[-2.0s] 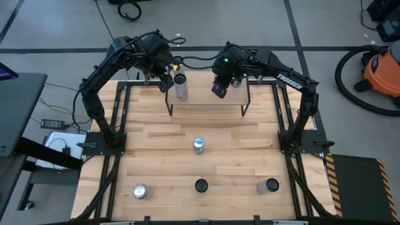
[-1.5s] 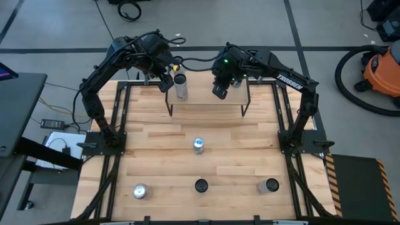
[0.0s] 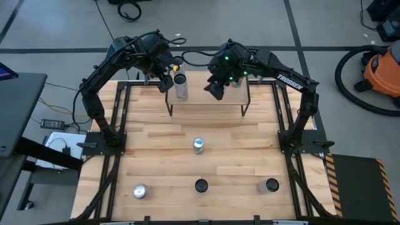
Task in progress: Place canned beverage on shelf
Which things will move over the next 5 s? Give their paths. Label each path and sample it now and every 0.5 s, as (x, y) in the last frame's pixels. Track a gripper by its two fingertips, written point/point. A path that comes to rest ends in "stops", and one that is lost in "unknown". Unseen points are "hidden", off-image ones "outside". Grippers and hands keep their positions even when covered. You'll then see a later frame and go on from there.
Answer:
robot's left gripper: (166, 72)/(173, 83) (166, 72)/(173, 83) (166, 71)/(172, 83) (159, 65)/(167, 75) (153, 65)/(160, 75) (143, 73)/(152, 82) (138, 85)/(146, 94) (142, 95)/(149, 104) (145, 99)/(151, 108) (148, 100)/(155, 109) (148, 100)/(155, 109)
robot's right gripper: (204, 90)/(207, 82) (203, 92)/(209, 79) (188, 72)/(194, 56) (189, 74)/(193, 57) (186, 68)/(191, 50) (187, 64)/(194, 47) (185, 73)/(188, 55) (182, 76)/(184, 58) (180, 82)/(181, 66) (180, 87)/(180, 71) (179, 90)/(179, 75)

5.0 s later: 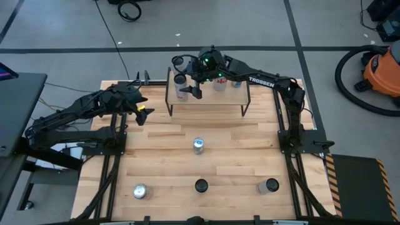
tall silver can with black lid: (181, 87) (181, 88) (188, 76) (192, 74) (196, 72) stops
robot's right gripper: (179, 90)/(179, 75) (179, 87)/(179, 76) (185, 74)/(188, 64) (194, 64)/(199, 56) (192, 68)/(199, 61) (194, 68)/(201, 60) (194, 71)/(202, 62) (193, 75)/(201, 65) (195, 69)/(203, 59) (205, 64)/(212, 52) (212, 96)/(214, 83)

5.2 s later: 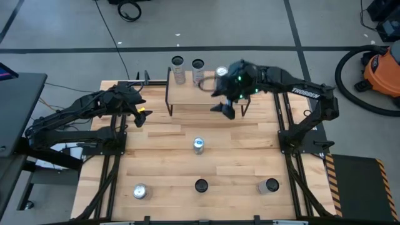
slim blue and silver can: (199, 146) (199, 146) (199, 146) (199, 146) (199, 146) (199, 146) (199, 146) (199, 146) (199, 144) (206, 132) (223, 111)
robot's right gripper: (210, 110)/(211, 97) (206, 128)/(209, 114) (204, 145)/(205, 130) (200, 147)/(203, 134) (201, 148)/(203, 135) (200, 146)/(203, 133) (197, 149)/(200, 136) (197, 149)/(199, 138) (197, 148)/(199, 138) (205, 134)/(207, 124) (223, 111)/(226, 102)

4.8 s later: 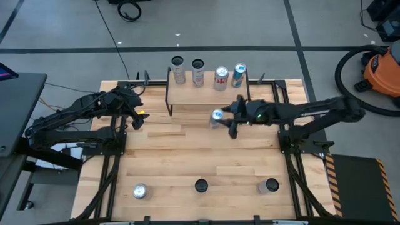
slim blue and silver can: (216, 119) (231, 101) (237, 91) stops
robot's right gripper: (216, 119)/(219, 110) (231, 102)/(235, 93) (235, 91)/(239, 82) (238, 88)/(242, 80) (238, 90)/(241, 82) (237, 91)/(242, 81) (237, 90)/(243, 78) (238, 84)/(244, 71) (236, 87)/(241, 74) (236, 102)/(239, 90) (236, 106)/(238, 100)

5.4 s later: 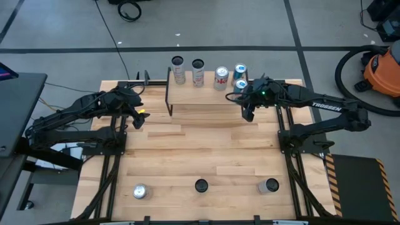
robot's left gripper: (144, 105)/(150, 114) (144, 105)/(150, 114) (144, 105)/(150, 114) (144, 105)/(150, 114) (144, 105)/(150, 114) (149, 123)/(151, 134) (152, 134)/(152, 145) (159, 149)/(159, 160) (154, 167)/(154, 179) (142, 180)/(145, 192) (134, 181)/(139, 193)
robot's right gripper: (236, 103)/(237, 99) (238, 99)/(239, 96) (240, 97)/(241, 94) (240, 99)/(241, 95) (240, 100)/(241, 96) (240, 100)/(241, 96) (240, 100)/(241, 97) (239, 100)/(241, 97) (239, 102)/(240, 99) (237, 110)/(238, 108) (232, 118)/(233, 116)

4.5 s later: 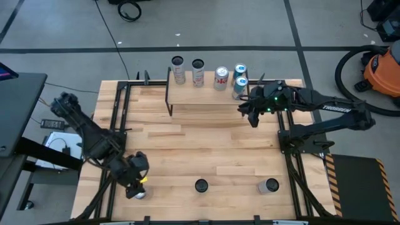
robot's left gripper: (142, 180)/(145, 192) (134, 181)/(139, 193) (137, 183)/(142, 195) (137, 184)/(142, 195) (138, 186)/(144, 198) (138, 186)/(144, 198) (141, 184)/(147, 195) (141, 182)/(147, 192) (140, 184)/(148, 194) (136, 181)/(144, 191) (138, 186)/(146, 195)
robot's right gripper: (237, 110)/(238, 108) (232, 118)/(233, 116) stops

